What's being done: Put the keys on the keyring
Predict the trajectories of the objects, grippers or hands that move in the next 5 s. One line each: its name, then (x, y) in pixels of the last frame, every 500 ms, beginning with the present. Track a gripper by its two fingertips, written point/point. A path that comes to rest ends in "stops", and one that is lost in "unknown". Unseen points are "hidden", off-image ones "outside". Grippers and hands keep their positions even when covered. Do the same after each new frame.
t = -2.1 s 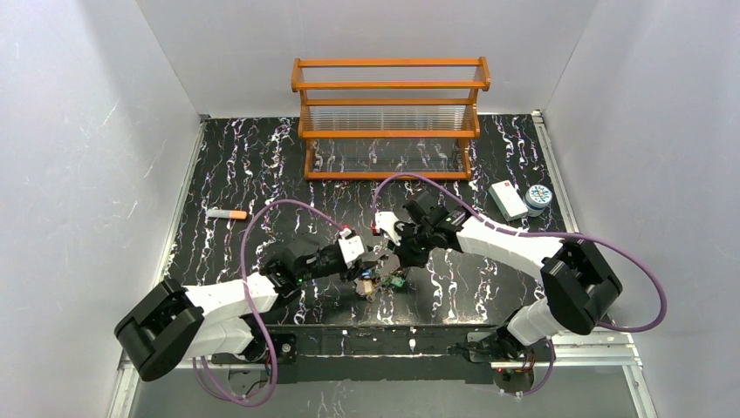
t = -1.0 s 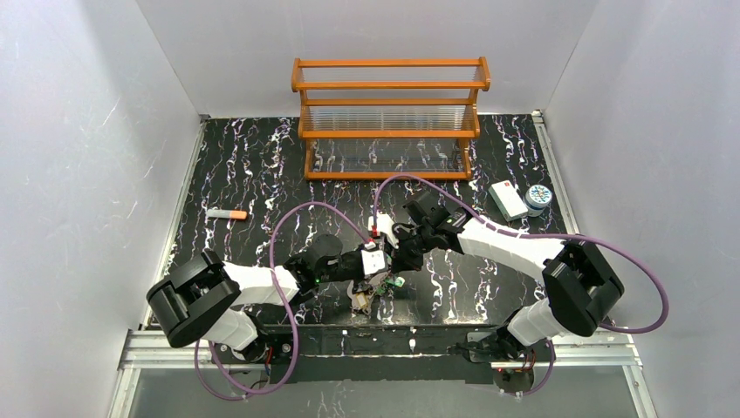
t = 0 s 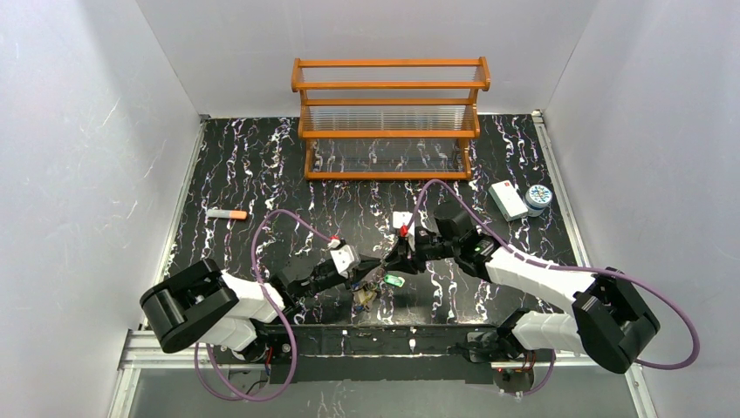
robot's left gripper: (381, 260)/(382, 262) (382, 258)/(383, 260) (371, 251)/(377, 262) (377, 261)/(381, 272) (392, 274)/(393, 282) (395, 278)/(395, 280) (385, 274)/(386, 276) stops
robot's right gripper: (384, 267)/(385, 260) (382, 261)/(382, 261) (386, 256)/(386, 256) (396, 276)/(396, 276) (394, 279)/(394, 279) (395, 281)/(395, 281) (389, 278)/(389, 274) (386, 277)/(386, 268) (384, 273)/(385, 262) (386, 279)/(387, 266) (384, 273)/(384, 273)

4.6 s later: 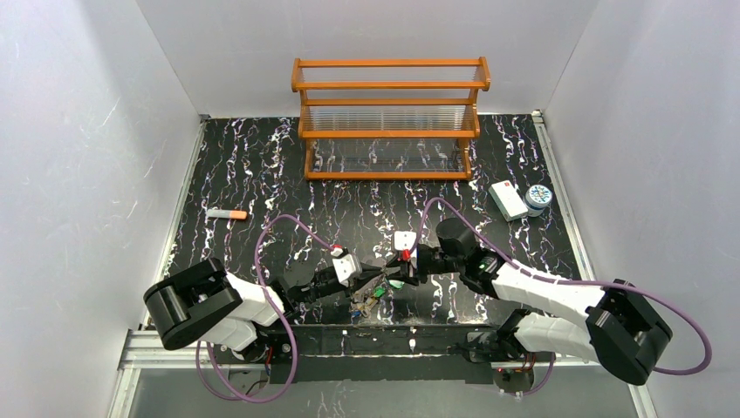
robot's left gripper: (382, 269)/(383, 271) (382, 269)/(383, 272) (368, 260)/(374, 273) (379, 270)/(381, 279) (381, 276)/(383, 284) (385, 279)/(385, 281) (379, 273)/(380, 275) (378, 266)/(379, 267) (379, 264)/(380, 266) (377, 263)/(378, 265) (360, 253)/(369, 269)
robot's right gripper: (385, 276)/(386, 266) (384, 272)/(384, 272) (384, 271)/(384, 271) (385, 281)/(385, 281) (386, 282)/(386, 282) (386, 282)/(386, 282) (387, 273)/(387, 267) (383, 271)/(382, 262) (380, 267)/(379, 263) (378, 265)/(378, 265) (386, 266)/(386, 266)

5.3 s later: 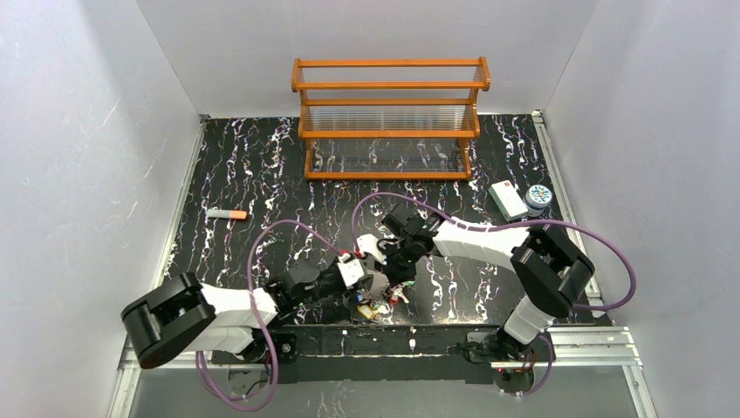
robot's left gripper: (367, 265)/(372, 277) (383, 280)/(385, 287) (387, 281)/(387, 283) (382, 275)/(384, 282) (383, 279)/(384, 282) (380, 277)/(381, 279) (377, 274)/(378, 275) (378, 272)/(379, 274) (378, 272)/(379, 274) (379, 269)/(379, 270) (377, 265)/(378, 267)
robot's right gripper: (391, 284)/(391, 284) (388, 284)/(388, 284) (388, 284)/(388, 284) (385, 281)/(385, 281) (385, 282)/(385, 282) (388, 282)/(388, 274) (386, 274)/(385, 265) (384, 273)/(384, 268) (381, 275)/(381, 275) (379, 278)/(379, 274) (386, 275)/(387, 260)

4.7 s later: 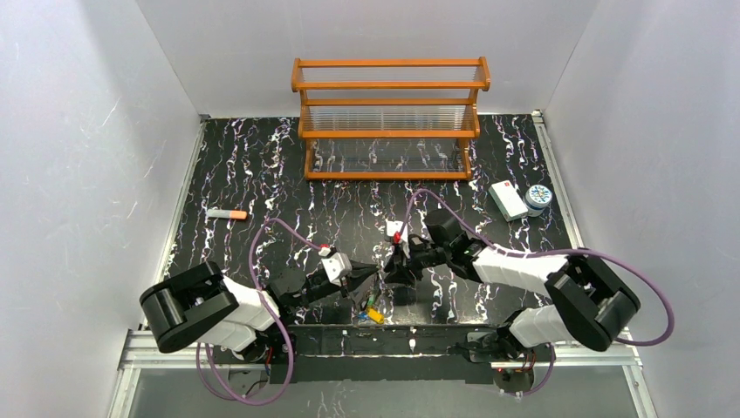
large keyring with colored tagged keys: (371, 297) (371, 296) (370, 294) (368, 292) (367, 290) (384, 257) (389, 258) (381, 261) (377, 263) stops
robot's left gripper: (378, 266)/(379, 268) (377, 265)/(378, 267) (377, 265)/(378, 267) (373, 260)/(374, 261) (364, 248)/(365, 249) (396, 228)/(397, 230) (365, 251)/(366, 252) (323, 238)/(354, 248) (316, 268)/(348, 266) (330, 259)/(354, 253) (329, 261)/(352, 256)
robot's right gripper: (383, 280)/(384, 270) (383, 273)/(383, 260) (380, 275)/(379, 265) (376, 268)/(378, 251) (383, 254)/(397, 230) (393, 235)/(415, 218) (397, 239)/(420, 226) (384, 248)/(404, 235) (380, 254)/(391, 248) (379, 261)/(388, 258) (383, 259)/(394, 255)

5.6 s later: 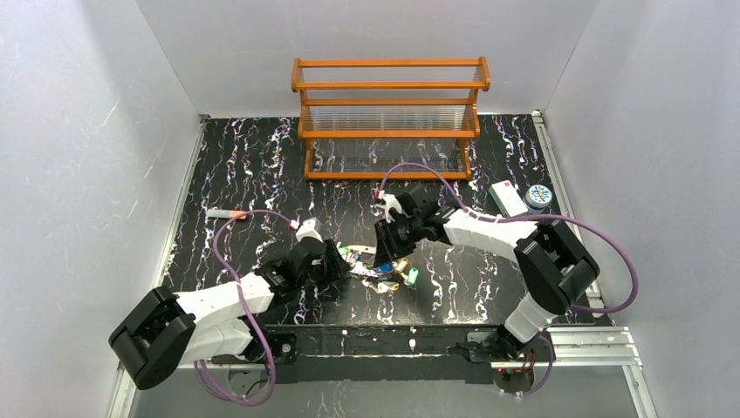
robot's left gripper: (336, 269)/(348, 265) (327, 265)/(337, 263) (331, 265)/(339, 263) (331, 266)/(339, 265) (332, 263)/(338, 262) (324, 264)/(335, 262) (320, 263)/(336, 266) (325, 253)/(342, 261) (321, 267)/(336, 267) (332, 272)/(342, 270) (337, 273)/(342, 272)
robot's right gripper: (375, 264)/(382, 261) (360, 265)/(367, 262) (355, 261)/(361, 258) (357, 264)/(362, 261) (355, 262)/(359, 259) (337, 258)/(342, 255) (341, 267)/(344, 264) (348, 270)/(352, 268) (347, 266)/(353, 260) (346, 270)/(352, 264) (346, 269)/(348, 266)

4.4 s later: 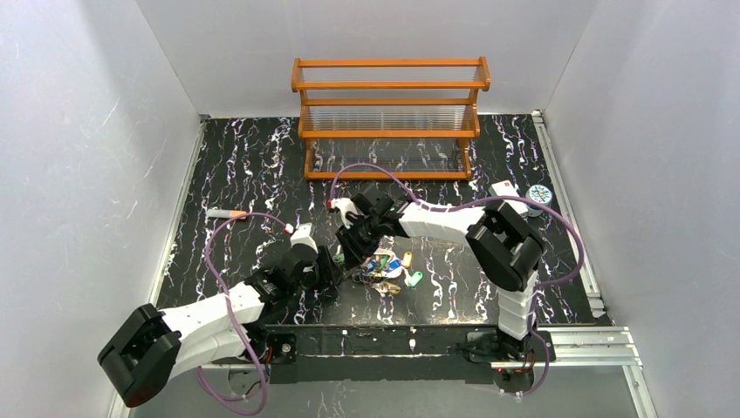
robot's left gripper: (329, 273)/(340, 271) (337, 273)/(342, 272) (338, 273)/(342, 272) (339, 275)/(343, 274) (335, 272)/(343, 271) (326, 250)/(335, 251) (327, 257)/(339, 258) (328, 269)/(337, 266) (338, 269)/(345, 267) (337, 256)/(348, 255) (337, 269)/(346, 268)
robot's right gripper: (346, 268)/(352, 261) (345, 268)/(349, 264) (347, 268)/(347, 268) (346, 257)/(346, 257) (342, 248)/(342, 248) (346, 248)/(346, 248) (344, 243)/(354, 236) (362, 258)/(371, 252) (372, 275)/(376, 273) (368, 279)/(375, 275) (367, 273)/(374, 268)

